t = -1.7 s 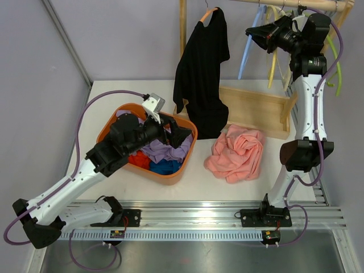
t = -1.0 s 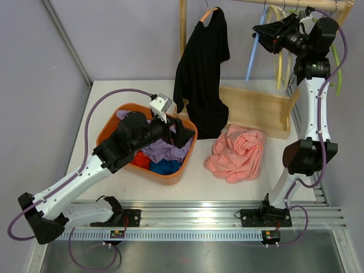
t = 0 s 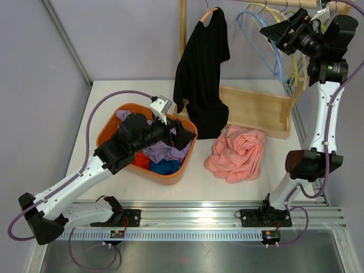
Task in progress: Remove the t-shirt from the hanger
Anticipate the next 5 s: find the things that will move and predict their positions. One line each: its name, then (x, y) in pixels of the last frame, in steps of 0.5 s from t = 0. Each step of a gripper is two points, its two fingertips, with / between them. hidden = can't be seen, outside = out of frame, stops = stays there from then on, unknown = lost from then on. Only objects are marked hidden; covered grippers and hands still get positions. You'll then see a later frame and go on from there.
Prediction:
pink t-shirt: (237, 154) (237, 154) (237, 154) (234, 152) (201, 120) (153, 92) (155, 127) (153, 133) stops
robot's left gripper: (180, 124)/(196, 134) (199, 127)/(215, 138) (231, 153)/(246, 166) (230, 164)/(230, 164) (191, 84)/(192, 84) (140, 79)/(141, 79) (147, 136)/(149, 136) (136, 87)/(155, 88) (179, 41)/(198, 41) (190, 41)/(200, 41) (199, 40)/(201, 40)
robot's right gripper: (261, 31)/(269, 39) (265, 50)/(283, 43) (280, 78)/(305, 73) (275, 89)/(296, 87) (268, 99)/(288, 93) (266, 98)/(284, 92) (259, 100)/(271, 88) (245, 99)/(256, 88) (244, 103)/(256, 94) (243, 106)/(255, 97) (243, 107)/(254, 98)

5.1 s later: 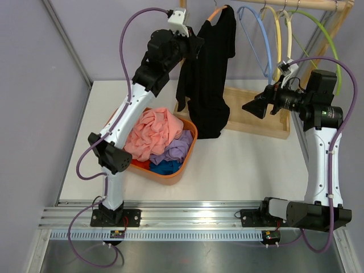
black t-shirt: (207, 75) (208, 76) (201, 91) (202, 117) (210, 134) (213, 135) (220, 137) (233, 140) (234, 140) stops
orange hanger: (211, 33) (211, 36) (207, 63) (209, 106) (220, 129) (224, 131) (231, 130) (242, 126) (244, 126) stops
robot's left gripper: (201, 39)/(202, 39) (198, 45)/(200, 45) (183, 70)/(184, 71) (184, 118)/(185, 120) (197, 133)/(197, 134) (199, 132)/(199, 134) (189, 105)/(200, 118) (217, 103)/(233, 109) (224, 104)/(241, 108) (230, 106)/(240, 108) (239, 106)/(239, 106)
robot's right gripper: (243, 106)/(255, 98) (243, 109)/(254, 98) (242, 122)/(247, 101) (242, 126)/(247, 105) (236, 137)/(238, 114) (232, 134)/(232, 130) (241, 140)/(242, 138) (252, 128)/(253, 128) (250, 127)/(252, 126) stops

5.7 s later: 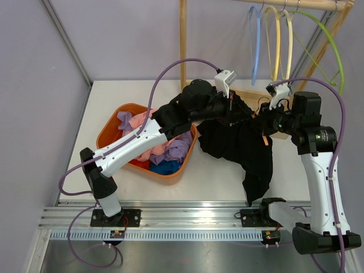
black t-shirt: (240, 143) (241, 145) (243, 147) (245, 148) (241, 145) (230, 146) (228, 140) (226, 135) (222, 134) (216, 137) (212, 140)
orange hanger: (248, 126) (247, 131) (245, 135) (243, 135) (239, 134) (229, 131) (228, 123) (226, 115) (223, 115) (218, 120) (216, 122)
robot's left gripper: (248, 116)/(248, 116) (245, 122)/(255, 131) (201, 105)/(211, 129) (222, 123)/(223, 145) (226, 132)/(226, 135) (217, 134)/(218, 136) (219, 128)/(221, 129) (218, 122)/(219, 123) (212, 123)/(213, 123) (199, 128)/(200, 129) (201, 131)/(202, 132)
robot's right gripper: (249, 124)/(251, 123) (246, 128)/(248, 126) (244, 135)/(245, 133) (243, 132)/(243, 130) (243, 132)/(243, 130) (242, 124)/(255, 108) (252, 114)/(270, 116) (254, 104)/(265, 108) (271, 103)/(271, 103) (265, 117)/(265, 117) (265, 125)/(265, 125)

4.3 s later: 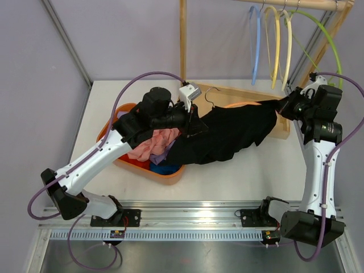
black t-shirt: (220, 134) (212, 140) (212, 139) (213, 139) (213, 138) (214, 140) (215, 142) (215, 143) (216, 142) (218, 138) (233, 125)
orange hanger: (221, 118) (215, 123) (217, 121) (220, 120) (222, 119) (224, 122) (227, 125) (229, 128) (234, 125) (251, 127) (263, 123)
robot's left gripper: (206, 126)/(207, 127) (199, 129)/(200, 130) (200, 128)/(200, 129) (201, 128)/(201, 129) (205, 123)/(206, 124) (221, 119)/(221, 120) (220, 127)/(221, 128) (220, 129)/(221, 130) (223, 126)/(223, 127) (212, 108)/(217, 117) (223, 99)/(238, 108)
robot's right gripper: (275, 105)/(275, 105) (263, 123)/(263, 123) (265, 124)/(265, 124) (264, 126)/(264, 126) (264, 127)/(264, 127) (271, 127)/(280, 115) (262, 123)/(270, 105) (244, 123)/(244, 116) (242, 125)/(243, 119) (247, 127)/(248, 125) (259, 119)/(261, 118)

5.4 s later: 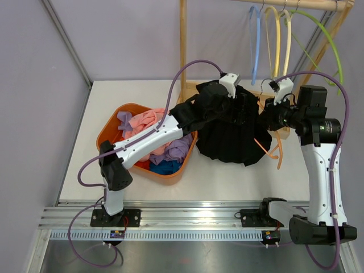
black t-shirt: (231, 125) (230, 125) (226, 129) (222, 133) (218, 136) stops
orange hanger: (262, 124) (260, 125) (257, 122) (253, 119) (249, 117) (233, 133) (221, 138) (215, 137) (206, 141) (186, 125) (182, 98)
robot's left gripper: (233, 109)/(248, 114) (234, 108)/(234, 108) (194, 98)/(194, 98) (210, 108)/(216, 109) (193, 114)/(201, 134) (187, 112)/(191, 137) (201, 129)/(200, 143) (203, 141)/(203, 143) (198, 144)/(198, 145) (176, 136)/(176, 137) (175, 96)/(176, 96)
robot's right gripper: (256, 119)/(258, 119) (256, 122)/(258, 121) (260, 132)/(262, 131) (265, 119)/(267, 118) (257, 120)/(259, 119) (246, 132)/(246, 130) (239, 133)/(239, 131) (237, 137)/(237, 135) (231, 143)/(233, 126) (233, 132)/(238, 114) (251, 112)/(265, 102)

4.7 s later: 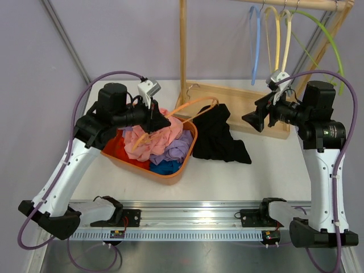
orange hanger: (177, 117) (189, 84) (204, 55) (216, 31) (216, 30) (212, 29) (204, 31) (203, 34) (202, 36) (202, 36) (208, 36)
robot's left gripper: (170, 122)/(171, 123) (187, 70)/(188, 70) (203, 45)/(204, 45) (210, 36)/(211, 36) (210, 35)/(211, 34) (205, 37)/(213, 34) (195, 30)/(213, 25) (166, 36)/(187, 36) (136, 97)/(157, 103) (130, 122)/(149, 129) (186, 115)/(197, 133)
robot's right gripper: (243, 116)/(255, 103) (250, 117)/(264, 109) (247, 122)/(261, 115) (245, 124)/(258, 117) (244, 127)/(256, 120) (244, 128)/(256, 121) (242, 136)/(253, 125) (234, 158)/(237, 141) (216, 152)/(224, 135) (221, 139)/(221, 139) (228, 109)/(228, 109)

